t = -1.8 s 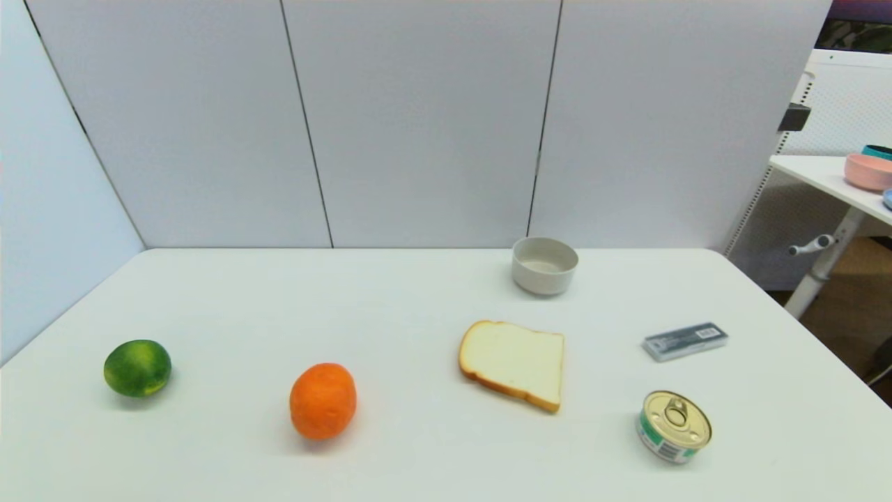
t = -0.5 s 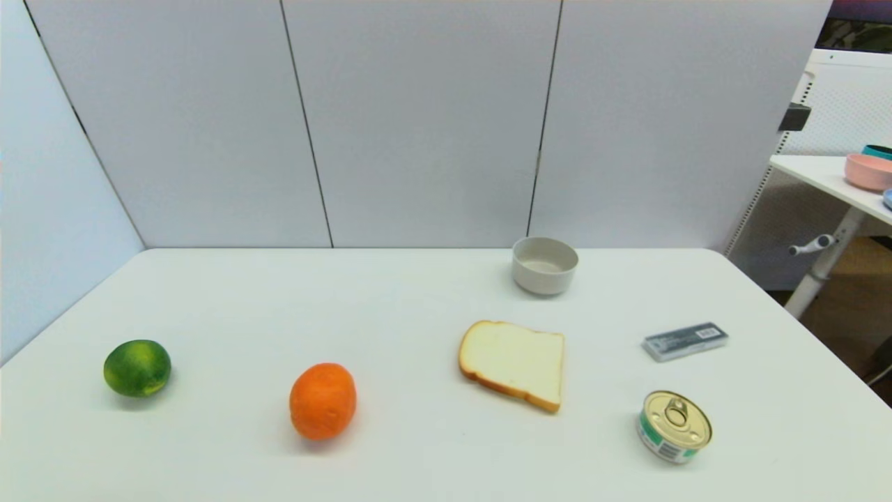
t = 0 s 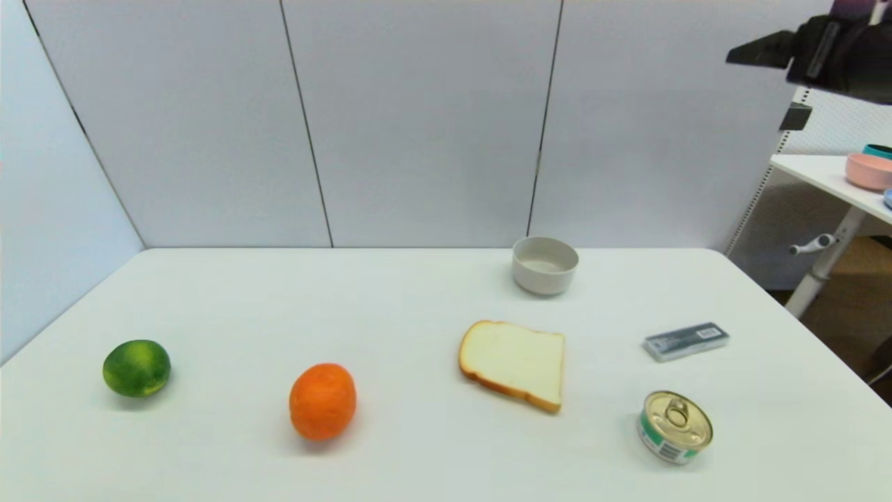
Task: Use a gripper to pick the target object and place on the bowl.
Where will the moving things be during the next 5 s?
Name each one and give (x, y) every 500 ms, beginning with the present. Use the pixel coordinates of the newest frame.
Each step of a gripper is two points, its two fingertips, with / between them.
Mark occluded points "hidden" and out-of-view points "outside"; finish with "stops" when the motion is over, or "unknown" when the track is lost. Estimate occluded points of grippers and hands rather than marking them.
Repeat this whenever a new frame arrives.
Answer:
robot's right gripper: (737, 58)/(815, 72) (665, 168)/(736, 184) (683, 248)/(766, 275) (690, 279)/(770, 320) (677, 283)/(741, 333) (694, 282)/(754, 335) (698, 306)/(760, 365) (687, 308)/(747, 366) (679, 312)/(741, 367) (677, 314)/(741, 365) (668, 316)/(729, 364)

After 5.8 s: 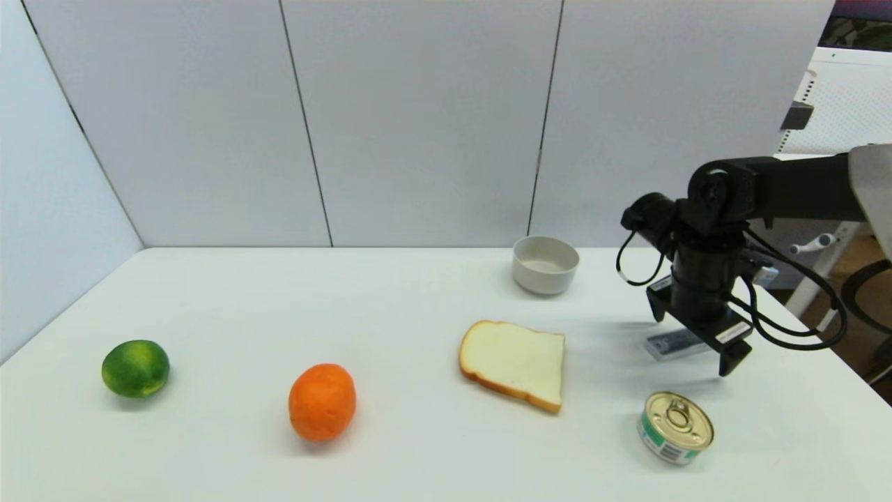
small flat gray case: (686, 342) (686, 342) (686, 342) (690, 341) (693, 317) (652, 273) (610, 229) (569, 234) (555, 244) (549, 251) (549, 251)
robot's right gripper: (664, 317)/(724, 365) (661, 317)/(720, 365) (669, 325)/(707, 356) (678, 335)/(695, 349) (680, 306)/(698, 320) (654, 254)/(674, 269) (601, 212)/(619, 222) (562, 218)/(578, 225) (549, 230)/(563, 236) (539, 231)/(567, 241) (542, 193)/(584, 212)

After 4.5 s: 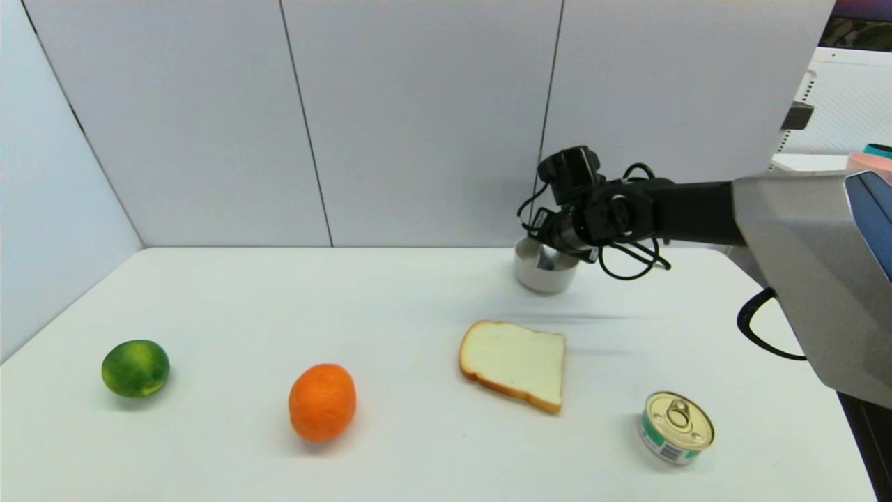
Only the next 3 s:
robot's right gripper: (540, 231)/(566, 241) (540, 199)/(582, 217) (613, 89)/(669, 125) (781, 91)/(824, 119) (878, 382)/outside outside outside

